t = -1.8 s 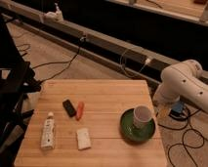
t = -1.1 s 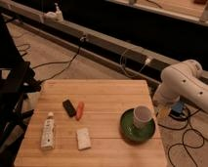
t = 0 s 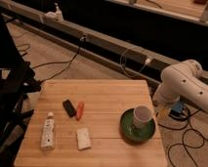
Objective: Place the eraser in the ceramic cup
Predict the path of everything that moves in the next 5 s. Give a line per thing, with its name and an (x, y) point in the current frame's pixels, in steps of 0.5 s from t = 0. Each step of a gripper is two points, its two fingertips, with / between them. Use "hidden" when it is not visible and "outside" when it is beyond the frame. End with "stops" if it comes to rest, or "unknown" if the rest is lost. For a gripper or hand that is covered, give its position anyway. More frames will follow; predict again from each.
robot's right gripper: (160, 119)/(155, 99) (160, 119)/(155, 99) (158, 113)/(154, 94) (135, 106)/(132, 88) (113, 104)/(113, 86) (112, 104)/(112, 86) (94, 107)/(95, 89) (79, 108)/(82, 91) (69, 109)/(74, 92) (67, 108)/(72, 92) (64, 109)/(71, 95)

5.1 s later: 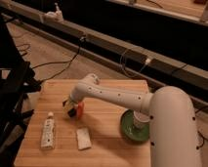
black eraser: (70, 108) (69, 108) (70, 108) (67, 97) (75, 91) (93, 91) (101, 91) (115, 93) (131, 98) (140, 109) (147, 116)
robot's right gripper: (65, 110)/(72, 96) (69, 112)/(76, 100) (69, 110)/(73, 104) (69, 99)/(70, 98) (79, 93)/(80, 92) (100, 92)/(100, 91) (104, 94)/(105, 93) (118, 96)/(118, 95) (134, 102)/(135, 101) (143, 113)/(144, 112) (147, 121)/(153, 118)

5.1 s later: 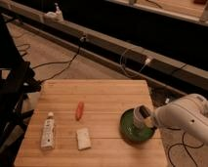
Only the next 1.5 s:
black eraser: (148, 117) (150, 117) (141, 118) (142, 118)
robot's right gripper: (146, 123)/(155, 118) (142, 124)/(163, 115) (141, 122)/(161, 113) (142, 112)/(164, 104)

